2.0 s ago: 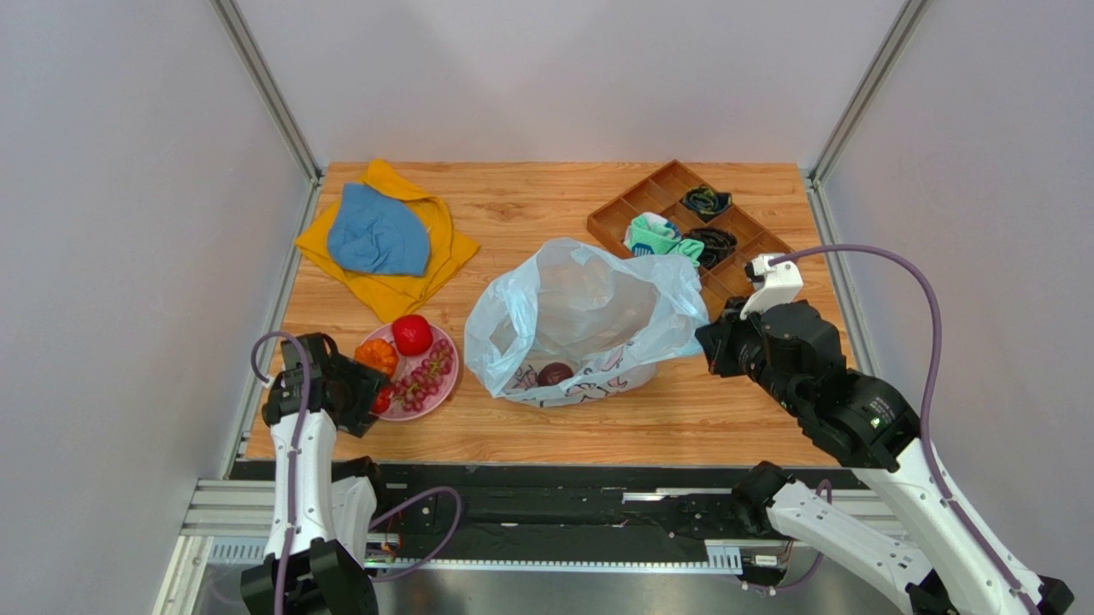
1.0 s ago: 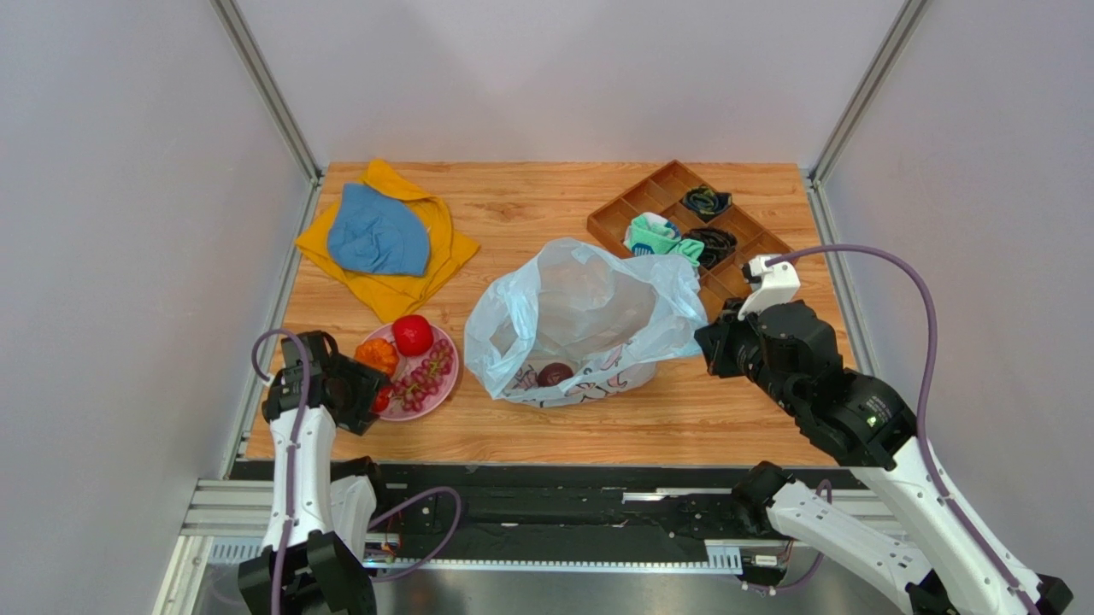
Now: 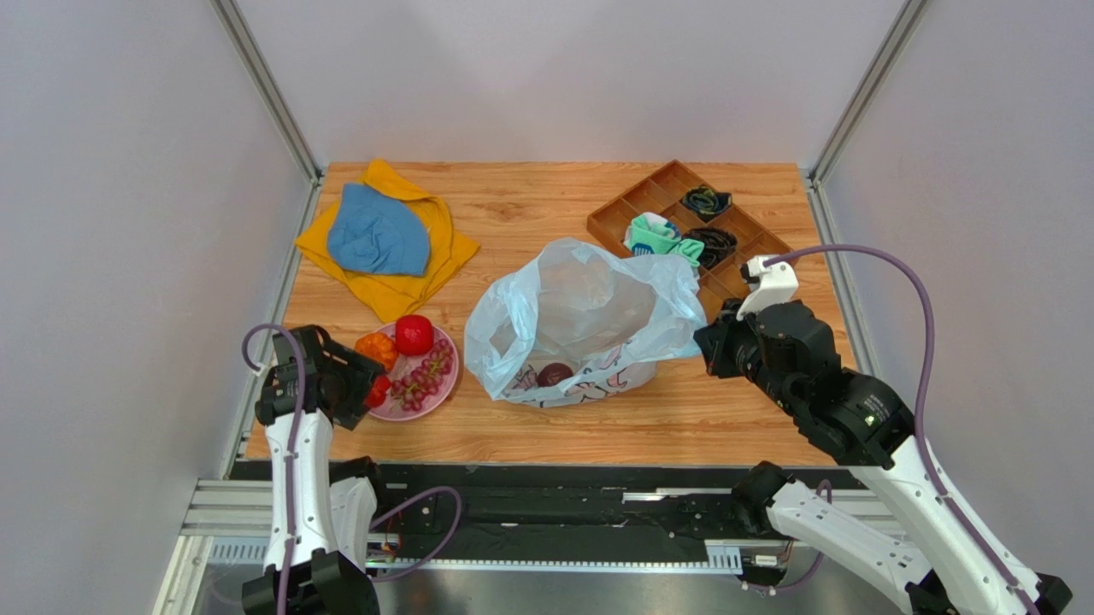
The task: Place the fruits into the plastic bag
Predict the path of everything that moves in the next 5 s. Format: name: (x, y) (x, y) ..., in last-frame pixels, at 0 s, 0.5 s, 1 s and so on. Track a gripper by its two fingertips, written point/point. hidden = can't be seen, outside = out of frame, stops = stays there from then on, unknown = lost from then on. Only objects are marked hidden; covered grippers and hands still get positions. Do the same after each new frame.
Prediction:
red-yellow pear: (374, 389) (373, 388) (375, 388) (376, 389) (377, 388) (385, 383) (388, 336) (445, 288) (549, 287) hidden hidden
robot's left gripper: (366, 407)/(382, 372) (361, 400)/(378, 366) (365, 403)/(380, 369) (367, 405)/(380, 373) (368, 399)/(380, 371) (379, 402)/(391, 374) (371, 367)/(386, 342) (427, 297)/(449, 288) (555, 292)/(575, 314) (558, 314)/(585, 332) (546, 338)/(576, 359)

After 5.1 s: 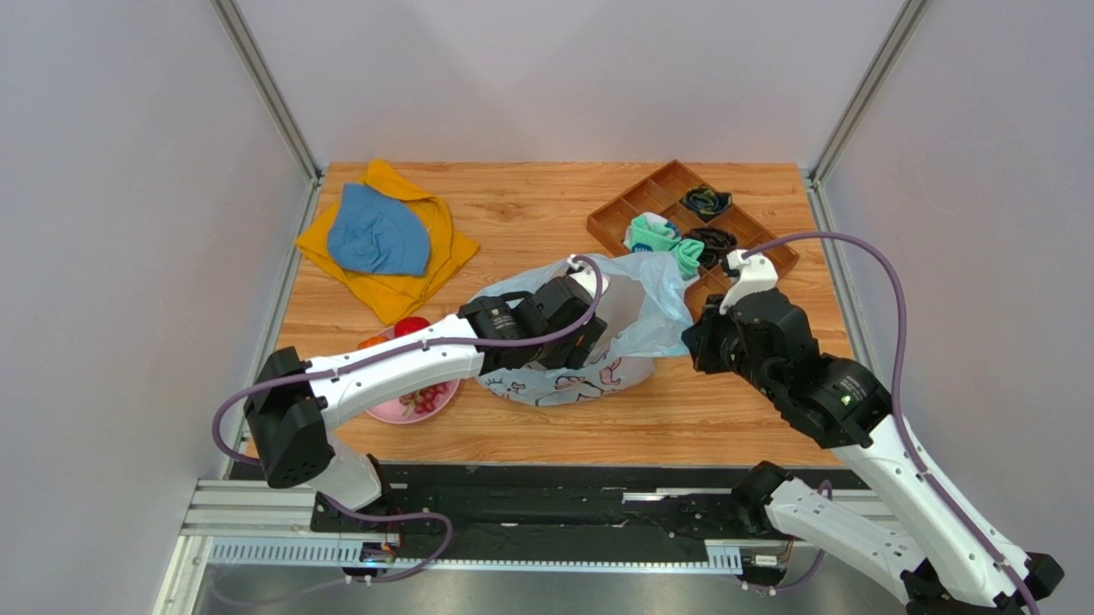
robot's left gripper: (545, 337)/(578, 359) (556, 339)/(591, 367) (557, 310)/(584, 352) (413, 279)/(457, 284) (398, 360)/(435, 348) (391, 378)/(415, 366) (397, 381)/(417, 371) (405, 379)/(421, 371) (408, 380)/(418, 375) (412, 378)/(414, 378) (414, 380)/(425, 375)

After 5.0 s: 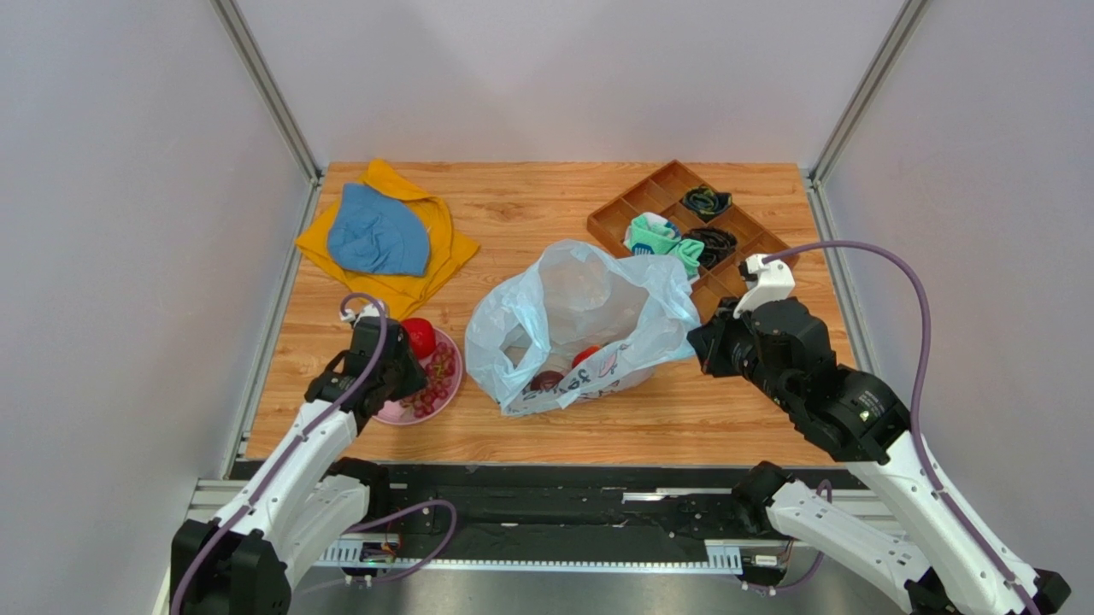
bunch of red grapes: (427, 379) (427, 379) (427, 379) (429, 379) (435, 374) (453, 357) (497, 328) (576, 344) (586, 343) (584, 358) (571, 372)
robot's left gripper: (414, 379)/(425, 374) (419, 383)/(434, 379) (422, 379)/(430, 377) (427, 377)/(431, 376) (429, 357)/(432, 356) (435, 340)/(437, 341) (468, 307)/(469, 308) (587, 311)/(589, 312) (582, 317)/(585, 318) (570, 324)/(588, 330) (590, 326)/(615, 341)

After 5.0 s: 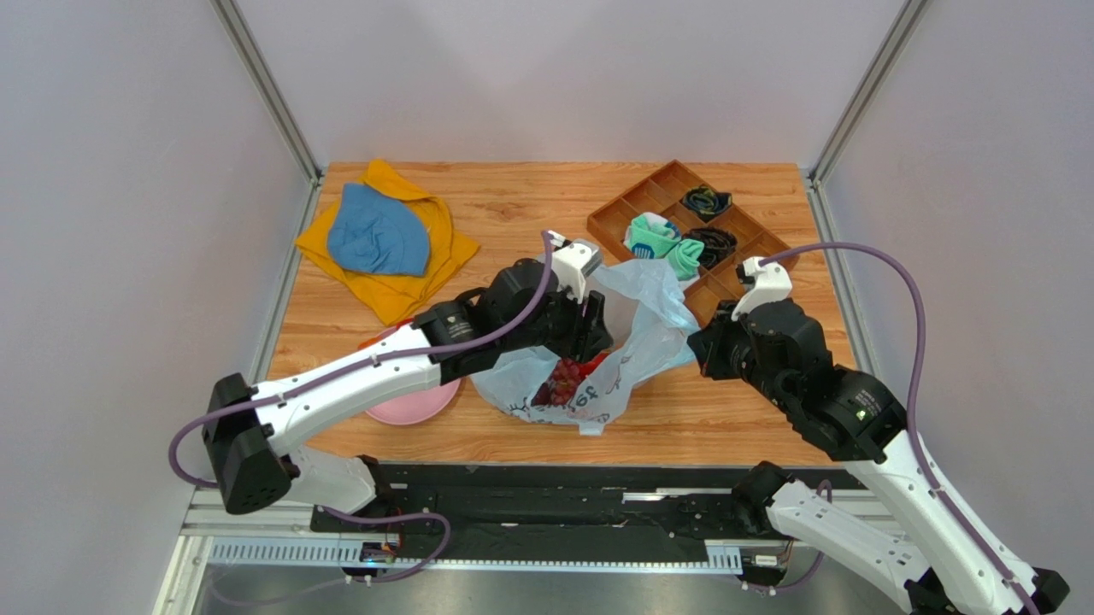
dark purple round fruit: (542, 391) hidden (528, 379) hidden (543, 366) (532, 371) stops
robot's left gripper: (590, 327)/(613, 341) (503, 319)/(541, 340) (496, 382)/(533, 406) (529, 398)/(534, 401) (523, 339)/(523, 339) (509, 347)/(509, 347) (442, 297)/(486, 309) (401, 285)/(446, 279) (388, 304)/(433, 300) (391, 319)/(435, 317) (395, 327)/(439, 326)
robot's right gripper: (691, 339)/(691, 339) (690, 339)/(690, 339) (688, 339)/(688, 339) (685, 335)/(685, 335) (697, 280)/(697, 280) (686, 310)/(686, 310) (691, 308)/(691, 308) (695, 309)/(695, 309) stops

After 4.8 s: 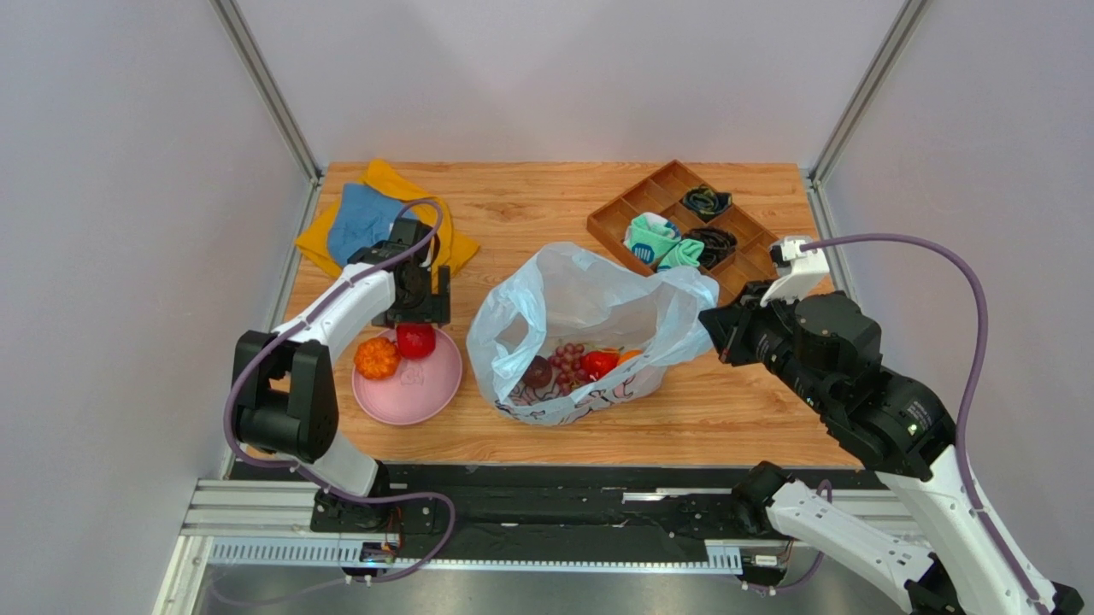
red apple: (415, 338) (420, 340) (425, 331) (452, 290) (525, 293) (576, 321) (590, 344) (569, 375) (543, 392) (547, 400) (549, 400)
robot's left gripper: (394, 325)/(438, 324) (405, 328)/(435, 328) (410, 321)/(440, 320) (434, 276)/(463, 279) (507, 270)/(528, 291) (602, 308)/(632, 332) (570, 316)/(600, 335) (571, 334)/(608, 361) (581, 340)/(616, 369) (609, 317)/(632, 359) (534, 253)/(568, 282)

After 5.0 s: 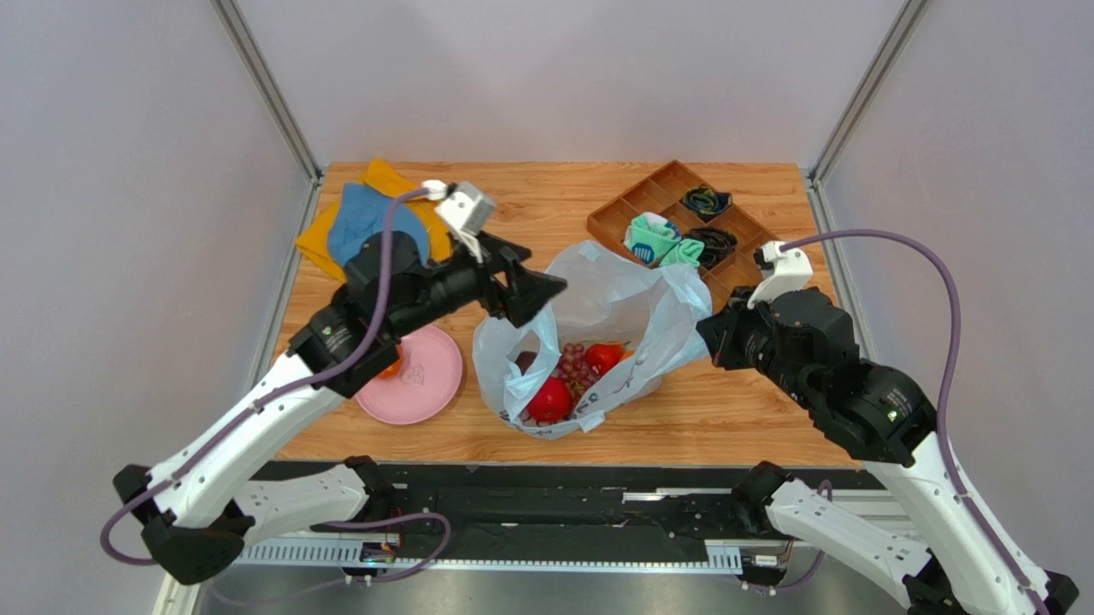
small orange pumpkin: (380, 357) (380, 357) (379, 358) (378, 360) (376, 362) (380, 359) (411, 318) (467, 278) (563, 306) (605, 332) (596, 358)
robot's left gripper: (533, 253)/(568, 282) (380, 270)/(428, 263) (356, 329)/(396, 308) (346, 358)/(388, 337) (352, 363)/(392, 345) (358, 362)/(393, 348) (384, 326)/(419, 316) (434, 269)/(464, 278) (600, 295)/(634, 320) (579, 305)/(615, 326) (577, 333)/(613, 356)

